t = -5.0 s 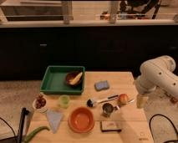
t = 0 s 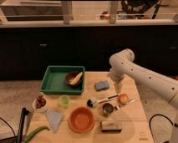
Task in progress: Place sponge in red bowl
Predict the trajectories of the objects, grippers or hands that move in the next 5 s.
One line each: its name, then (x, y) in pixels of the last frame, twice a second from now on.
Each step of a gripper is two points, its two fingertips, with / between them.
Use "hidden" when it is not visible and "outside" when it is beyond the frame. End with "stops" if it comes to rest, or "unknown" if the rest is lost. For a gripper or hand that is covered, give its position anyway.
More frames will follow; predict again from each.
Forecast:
robot's right gripper: (117, 91)/(107, 76) (115, 91)/(106, 77) (114, 91)/(105, 77) (112, 92)/(104, 77) (111, 93)/(104, 78) (110, 93)/(104, 79) (110, 94)/(105, 79) (110, 94)/(105, 80) (110, 94)/(105, 80) (109, 92)/(104, 77) (107, 91)/(101, 76)

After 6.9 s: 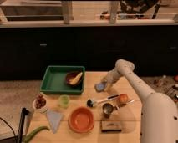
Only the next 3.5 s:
robot's right gripper: (103, 86)/(102, 82) (103, 85)/(103, 84) (103, 85)/(103, 85) (105, 86)/(104, 85) (104, 85)/(104, 84) (104, 88)/(101, 80) (106, 91)/(100, 77) (106, 92)/(100, 78)

